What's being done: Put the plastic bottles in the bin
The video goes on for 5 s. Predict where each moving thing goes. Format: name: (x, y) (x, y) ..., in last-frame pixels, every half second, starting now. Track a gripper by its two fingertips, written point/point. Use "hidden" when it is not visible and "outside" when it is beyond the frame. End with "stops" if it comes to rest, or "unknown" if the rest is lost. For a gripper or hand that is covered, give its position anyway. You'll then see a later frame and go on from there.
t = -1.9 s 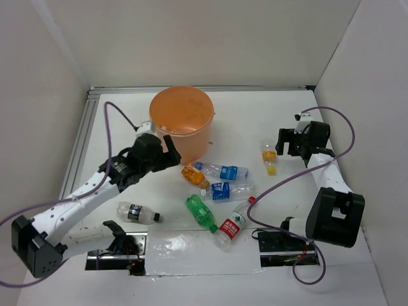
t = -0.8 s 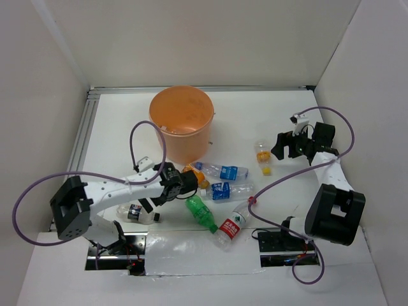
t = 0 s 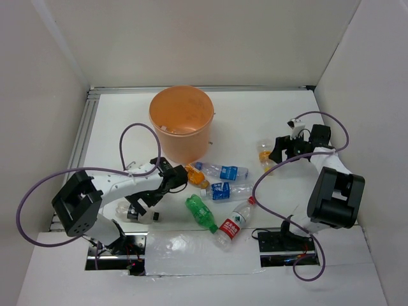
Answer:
small black-label bottle: (137, 213) (136, 212) hidden (171, 104) hidden hidden (183, 122) stops
small yellow-cap bottle: (266, 157) (266, 157) (264, 157) (263, 157) (262, 156) (261, 153) (263, 141) (216, 87) hidden hidden hidden
green bottle: (201, 213) (201, 213) (201, 213) (201, 213) (201, 213) (201, 213) (201, 213) (201, 213) (206, 196) (205, 166) (187, 121)
robot's left gripper: (138, 211)/(154, 196) (134, 220)/(148, 206) (138, 207)/(148, 198) (171, 151)/(185, 143) (165, 99)/(179, 92) (164, 107)/(187, 102) (180, 167)/(201, 166) (184, 204)/(204, 199) (188, 205)/(203, 202) (187, 130)/(204, 127) (165, 101)/(183, 93)
robot's right gripper: (269, 157)/(285, 152) (269, 158)/(285, 153) (270, 159)/(285, 154) (272, 153)/(288, 148) (264, 155)/(280, 150) (259, 154)/(273, 149) (252, 151)/(260, 146) (214, 87)/(220, 72) (174, 119)/(179, 101) (235, 138)/(237, 134) (232, 195)/(229, 173)

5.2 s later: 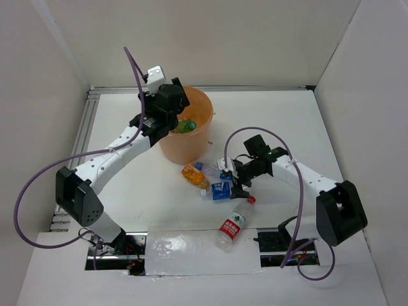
blue-label bottle with white cap: (228, 191) (227, 178) (222, 148) (193, 94) (174, 118) (178, 126) (178, 127) (177, 124) (176, 122) stops
red-label bottle: (234, 223) (234, 223) (234, 223) (234, 223) (233, 217) (228, 183) (178, 90) (191, 108) (191, 107) (189, 106) (188, 105)
blue-label bottle with blue cap: (221, 171) (222, 170) (223, 168) (223, 168) (223, 168) (223, 168) (223, 168) (223, 168) (222, 163) (207, 122) (171, 97)
robot's left gripper: (158, 102)/(180, 94) (174, 146)/(196, 151) (211, 202)/(225, 220) (222, 205)/(235, 223) (227, 209)/(241, 226) (223, 190)/(232, 199) (172, 91)/(185, 91) (170, 95)/(195, 97) (164, 174)/(184, 169) (173, 184)/(188, 171) (179, 183)/(193, 169)
robot's right gripper: (230, 198)/(225, 177) (227, 194)/(224, 180) (230, 150)/(230, 132) (183, 98)/(185, 81) (212, 103)/(221, 85) (254, 131)/(256, 128) (241, 160)/(247, 145) (231, 176)/(233, 158) (236, 173)/(237, 168) (230, 114)/(231, 108) (180, 118)/(183, 98)

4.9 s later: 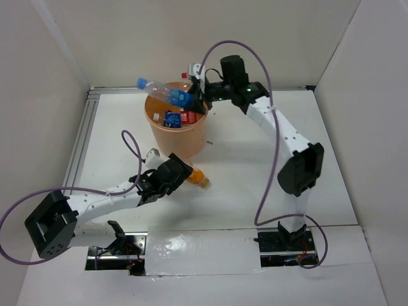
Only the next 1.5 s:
blue-label bottle with blue cap: (171, 95) (172, 102) stops
small orange bottle: (195, 175) (196, 175) (196, 181) (194, 124)
robot's left gripper: (177, 182)/(191, 168) (187, 183)/(201, 169) (190, 182)/(201, 173) (184, 125)/(201, 122)
robot's right gripper: (184, 110)/(185, 96) (211, 115)/(218, 96) (243, 150)/(252, 134) (256, 162)/(257, 161)

